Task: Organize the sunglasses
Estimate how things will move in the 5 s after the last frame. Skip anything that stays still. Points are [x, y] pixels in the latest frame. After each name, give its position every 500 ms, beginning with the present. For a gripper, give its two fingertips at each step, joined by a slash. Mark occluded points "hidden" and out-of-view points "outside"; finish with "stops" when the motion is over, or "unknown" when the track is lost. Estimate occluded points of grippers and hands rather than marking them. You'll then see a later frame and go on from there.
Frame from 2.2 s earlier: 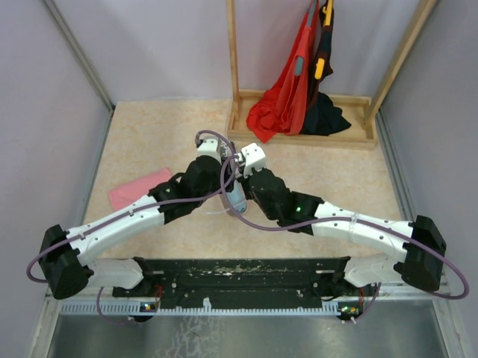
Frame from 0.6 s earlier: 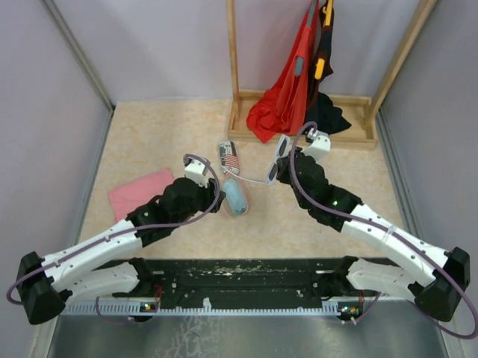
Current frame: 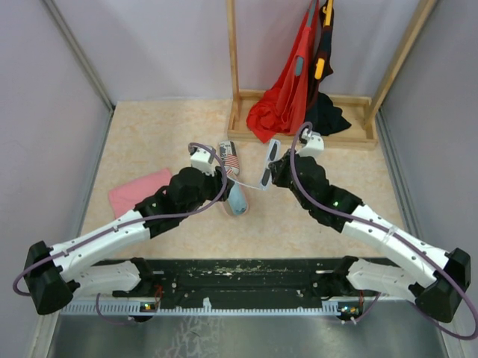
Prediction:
white-framed sunglasses: [267, 165] [255, 172] [246, 182] [254, 183] [268, 185] [273, 188] [273, 190] [274, 191] [274, 194] [273, 196] [269, 198]
pink glasses case: [234, 197] [234, 197] [234, 197] [233, 197] [233, 197] [233, 198] [233, 200] [233, 201] [231, 209] stops
robot's left gripper: [221, 178]/[233, 181] [225, 175]/[237, 178] [226, 177]/[239, 180] [225, 178]/[239, 181] [203, 185]/[220, 183] [210, 194]/[224, 190] [217, 199]/[227, 196] [220, 199]/[225, 197] [217, 202]/[222, 201] [217, 208]/[222, 206] [216, 210]/[226, 207]
robot's right gripper: [271, 163]/[272, 164] [257, 171]/[258, 171] [245, 182]/[246, 182] [249, 182]/[249, 182] [275, 182]/[275, 182] [276, 188]/[277, 188] [276, 188]/[276, 188] [276, 189]/[277, 189] [277, 191]/[277, 191] [276, 193]/[277, 193] [271, 195]/[272, 195]

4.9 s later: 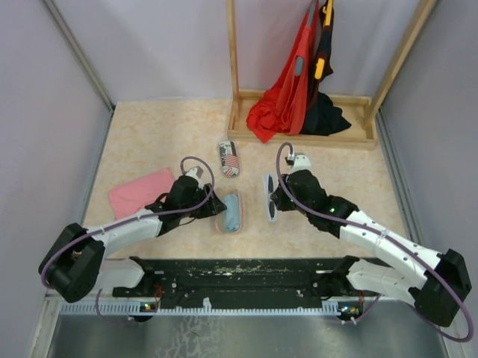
white-framed sunglasses: [270, 198] [259, 199] [250, 202] [242, 206] [237, 208] stops
robot's right gripper: [273, 195]/[273, 195] [261, 196]/[261, 196] [252, 199]/[252, 199] [243, 204]/[243, 204] [238, 205]/[238, 205] [238, 207]/[238, 207] [236, 208]/[237, 208] [237, 205]/[242, 205] [244, 202]/[249, 201] [244, 205]/[247, 205] [243, 205]/[244, 205]

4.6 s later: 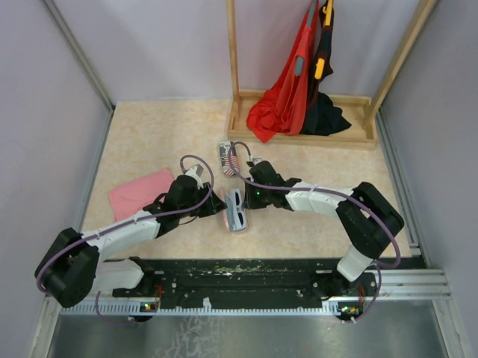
robot's left gripper: [221, 207]/[226, 206] [222, 206]/[227, 205] [223, 206]/[228, 204] [223, 206]/[228, 205] [223, 205]/[228, 204] [223, 205]/[230, 204] [225, 206]/[230, 205] [227, 205]/[231, 204] [234, 209]/[239, 208] [218, 190]/[227, 190] [186, 194]/[206, 193]
robot's right gripper: [244, 205]/[246, 205] [243, 205]/[244, 205] [242, 209]/[245, 209] [242, 204]/[247, 203] [253, 199]/[257, 199] [249, 207]/[250, 207] [245, 209]/[246, 209] [245, 209]/[246, 209] [244, 208]/[245, 208] [254, 198]/[264, 198] [230, 198]/[252, 195]

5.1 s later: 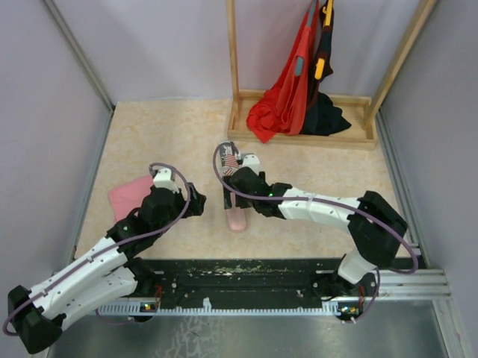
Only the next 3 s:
pink glasses case: [235, 210] [237, 210] [244, 208] [259, 186] [261, 175] stops
robot's left gripper: [182, 198]/[204, 197] [179, 200]/[202, 198] [179, 200]/[202, 198] [183, 203]/[205, 202] [182, 204]/[205, 202] [178, 203]/[201, 201] [172, 198]/[195, 195]
robot's right gripper: [225, 199]/[249, 195] [226, 213]/[248, 208] [234, 212]/[249, 209] [256, 187]/[272, 186] [249, 174]/[269, 171] [254, 165]/[277, 160] [296, 169]/[322, 165]

